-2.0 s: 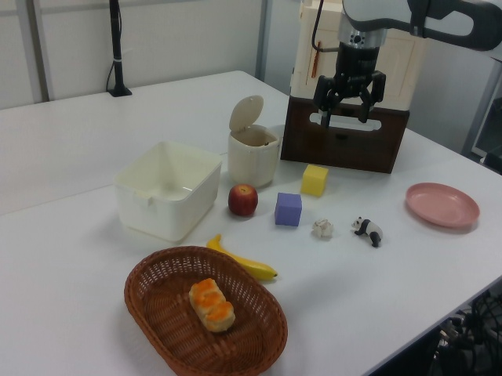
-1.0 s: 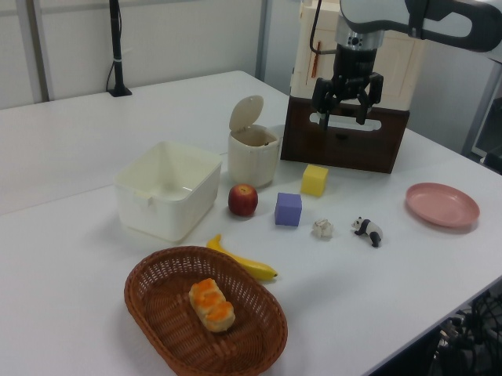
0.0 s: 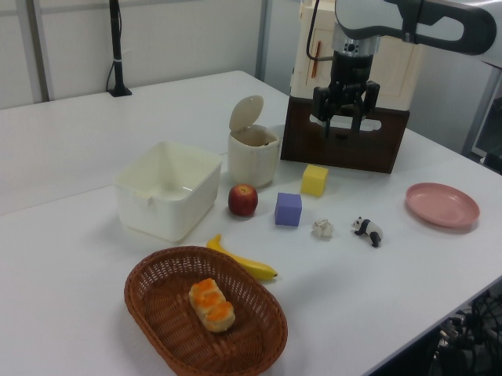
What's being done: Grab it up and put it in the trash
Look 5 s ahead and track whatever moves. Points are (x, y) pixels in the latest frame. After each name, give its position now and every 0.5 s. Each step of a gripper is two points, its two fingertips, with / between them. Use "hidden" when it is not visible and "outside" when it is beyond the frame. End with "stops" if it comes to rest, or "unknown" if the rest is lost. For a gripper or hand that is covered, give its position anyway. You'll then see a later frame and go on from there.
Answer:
crumpled white paper ball: (322, 229) (322, 229) (322, 229) (322, 229) (322, 229) (322, 229) (322, 229) (325, 227) (325, 222) (322, 203) (319, 174)
gripper: (354, 131)/(325, 136) (358, 129)/(323, 135) (358, 153)/(326, 159) (355, 184)/(325, 194) (346, 203)/(319, 216) (339, 211)/(313, 225) (340, 214)/(314, 229) (335, 221)/(323, 229) (333, 221)/(324, 227) (327, 201)/(320, 205) (324, 172)/(318, 175)

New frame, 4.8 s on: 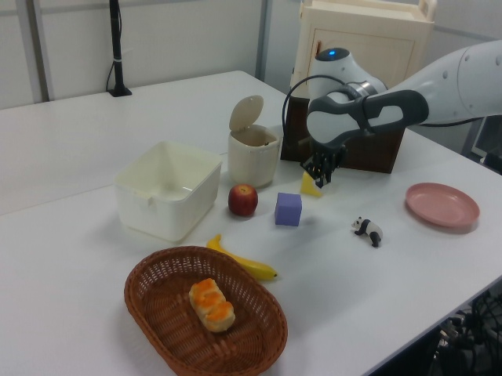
crumpled white paper ball: (322, 186) (313, 152) (294, 135) (277, 122) (270, 121) (265, 127) (261, 130) hidden hidden hidden hidden
gripper: (326, 182)/(320, 185) (319, 150)/(312, 152) (296, 128)/(289, 130) (279, 117)/(272, 120) (272, 115)/(266, 118) (270, 123)/(262, 126) (279, 119)/(253, 131) (284, 108)/(256, 117) (323, 104)/(289, 109) (368, 115)/(333, 124) (375, 121)/(341, 125)

